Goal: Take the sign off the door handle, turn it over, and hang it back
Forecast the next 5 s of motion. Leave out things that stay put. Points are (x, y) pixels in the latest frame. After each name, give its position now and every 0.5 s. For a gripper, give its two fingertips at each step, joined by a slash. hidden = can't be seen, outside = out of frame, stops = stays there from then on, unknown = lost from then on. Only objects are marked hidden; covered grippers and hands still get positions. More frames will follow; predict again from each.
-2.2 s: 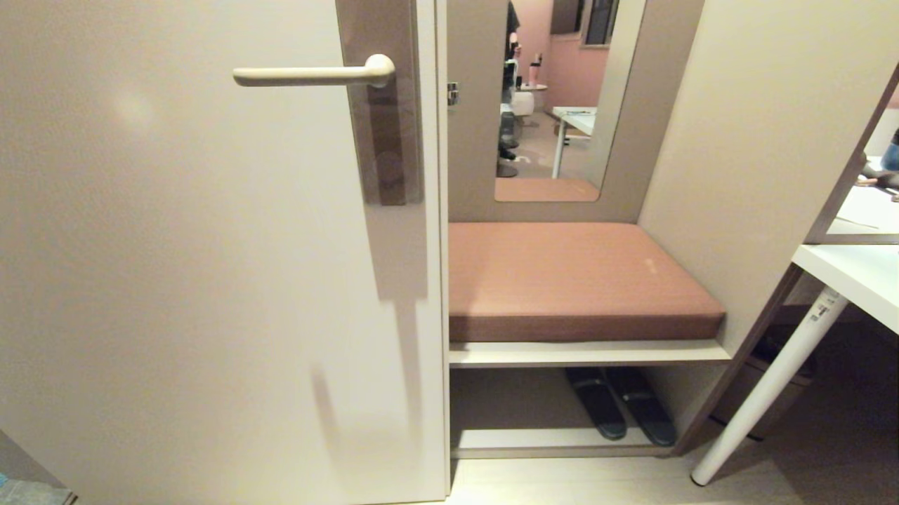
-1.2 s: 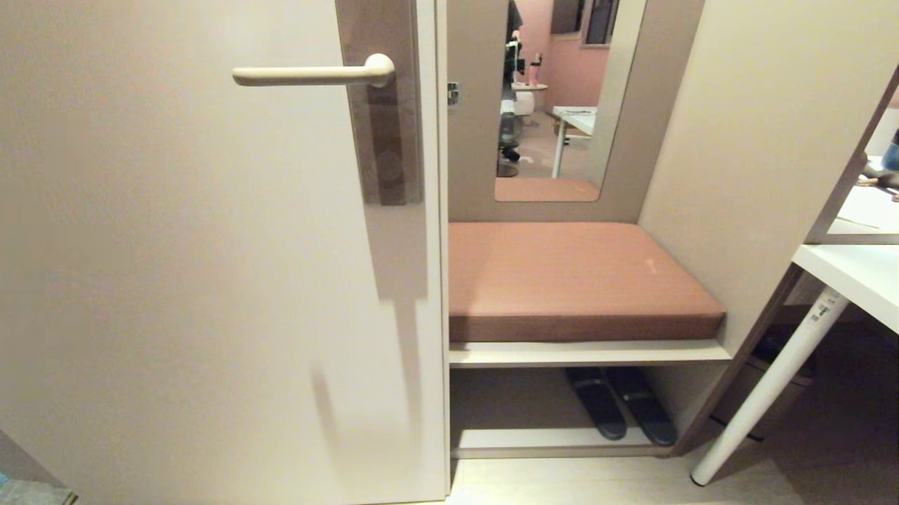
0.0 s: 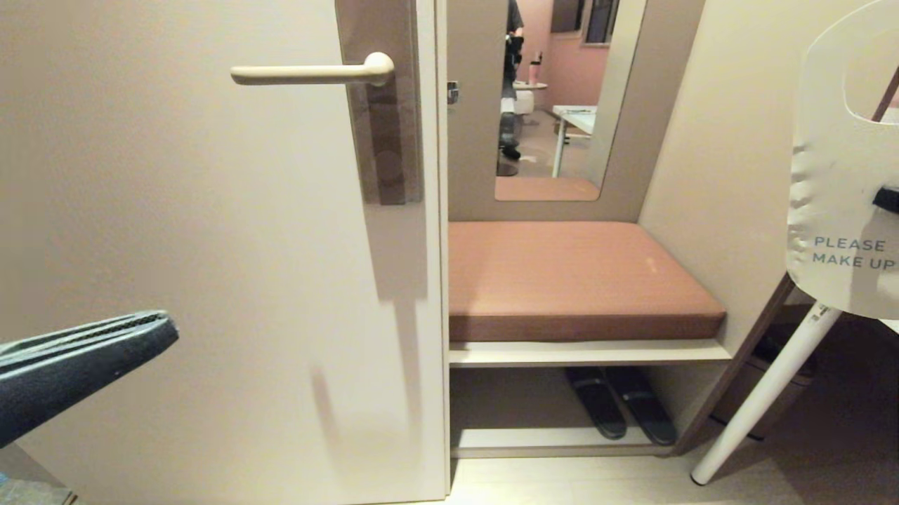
white and blue door hanger sign: (879, 160) (827, 149) (785, 112) (740, 104) (698, 144) (658, 141) (610, 174) (580, 178) (552, 178) (525, 178) (500, 180)
robot's left gripper: (180, 327)/(180, 329) (305, 300)/(306, 302) (356, 287)/(356, 289) (368, 277)/(369, 278) (373, 283)/(390, 305) (401, 265)/(445, 320) (421, 283)/(483, 365) (443, 293)/(521, 395) (459, 278)/(548, 376) (479, 298)/(582, 419) (478, 295)/(582, 416)
robot's right gripper: (876, 187)/(876, 186) (816, 187)/(815, 186) (764, 139)/(762, 138) (714, 125)/(711, 125) (675, 189)/(672, 188) (632, 184)/(629, 183) (589, 221)/(587, 219) (565, 235)/(563, 233) (540, 246)/(539, 243) (510, 232)/(508, 230) (454, 238)/(454, 235)

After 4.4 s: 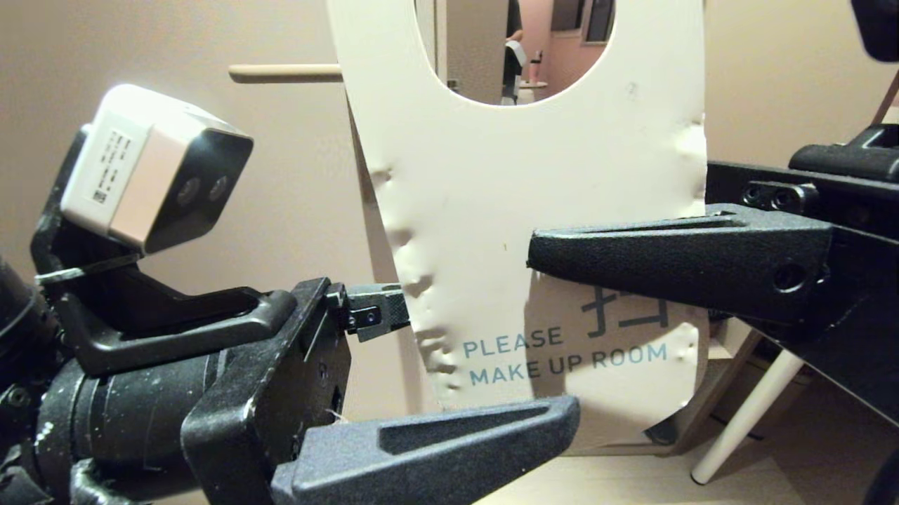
white and blue door hanger sign: (530, 178) (505, 180) (481, 181) (456, 183) (429, 196) (408, 209) (400, 216) (393, 227) (378, 235) (340, 239) (253, 231)
robot's left gripper: (477, 295)/(577, 413) (479, 296)/(583, 417) (479, 288)/(587, 412) (489, 293)/(609, 436) (492, 304)/(614, 460) (495, 309)/(600, 444) (531, 357)/(541, 370) (533, 391)/(536, 396) (531, 393)/(534, 398) (487, 386)/(489, 391) (369, 328)/(370, 330)
robot's right gripper: (518, 234)/(516, 231) (458, 223)/(458, 220) (449, 253)/(449, 250) (447, 247)/(447, 245) (421, 274)/(421, 270) (405, 288)/(405, 284) (399, 287)/(400, 283) (396, 286)/(396, 282) (385, 314)/(408, 252) (403, 308)/(444, 233) (461, 229)/(520, 208)

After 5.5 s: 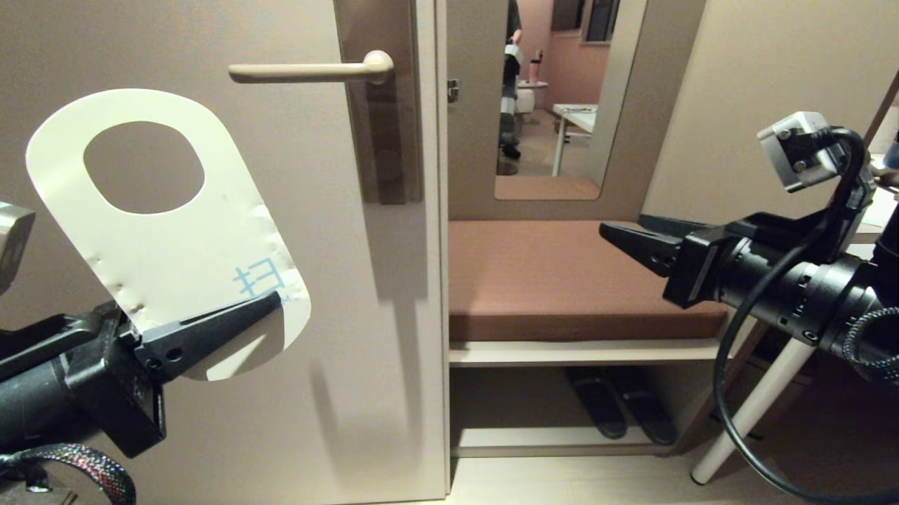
white and blue door hanger sign: (169, 233) (127, 251) (93, 257) (54, 297) (30, 336) (23, 310) (25, 244) (78, 184) (131, 124) (159, 119) (184, 123)
robot's left gripper: (273, 298)/(275, 300) (241, 312)/(242, 313) (217, 318)/(218, 320) (190, 354)/(191, 356) (167, 383)/(168, 385) (145, 362)/(147, 363) (120, 285)/(122, 285) (144, 240)/(147, 241) (187, 186)/(190, 186) (220, 183)/(223, 184) (236, 180)/(238, 180)
robot's right gripper: (600, 222)/(639, 215) (709, 228)/(710, 228) (834, 340)/(836, 340) (887, 452)/(888, 452) outside outside stops

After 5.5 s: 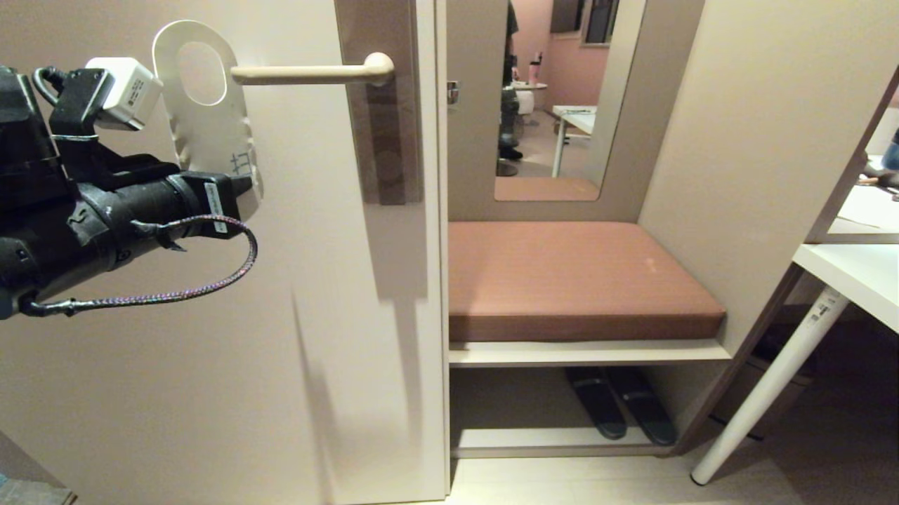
white and blue door hanger sign: (208, 126) (221, 126) (235, 126) (248, 122) (264, 119) (281, 116) (301, 117) (323, 120) (340, 126) (339, 133) (330, 142)
robot's left gripper: (244, 182)/(247, 182) (257, 181)/(259, 181) (265, 182)/(267, 182) (277, 181)/(280, 182) (287, 180)/(290, 180) (303, 179)/(306, 180) (320, 176)/(323, 176) (343, 178)/(346, 178) (356, 183)/(358, 184) (352, 184)/(365, 187) (328, 172)/(388, 186)

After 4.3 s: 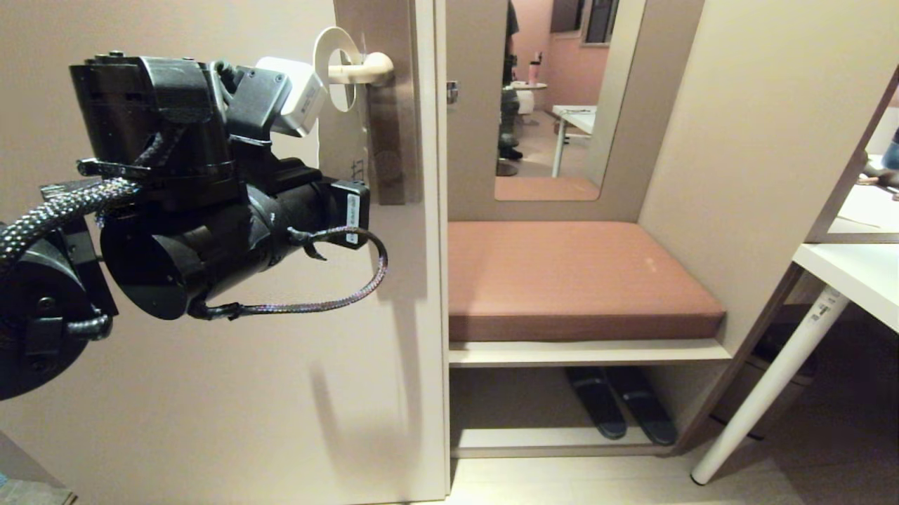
white and blue door hanger sign: (343, 129) (332, 140) (330, 142) (330, 142) (330, 142) (330, 142) (330, 142) (330, 142) (336, 141) (351, 139) (365, 137)
robot's left gripper: (357, 185)/(360, 186) (333, 175)/(382, 187) (317, 166)/(392, 183) (292, 175)/(381, 197) (257, 188)/(359, 215) (219, 196)/(328, 226) (223, 200)/(311, 225) (267, 200)/(270, 200) (319, 164)/(321, 165) (355, 153)/(357, 153) (367, 152)/(369, 153)

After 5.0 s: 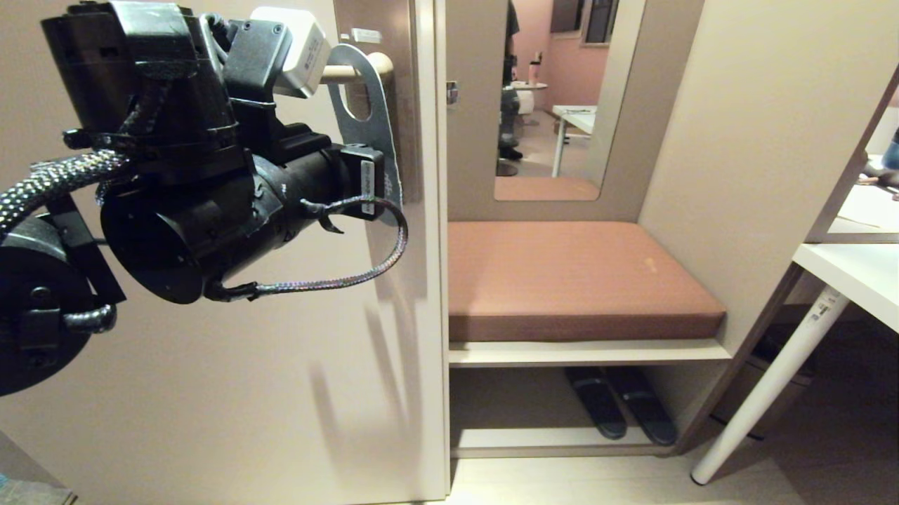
robot's left gripper: (367, 152)/(369, 153) (375, 143)/(377, 143) (392, 140)/(393, 140) (392, 138)/(394, 139) (371, 150)/(373, 151) (312, 175)/(314, 176) (175, 219)/(178, 220) (110, 323)/(112, 323) (99, 415)/(101, 416) (80, 492)/(82, 493) outside

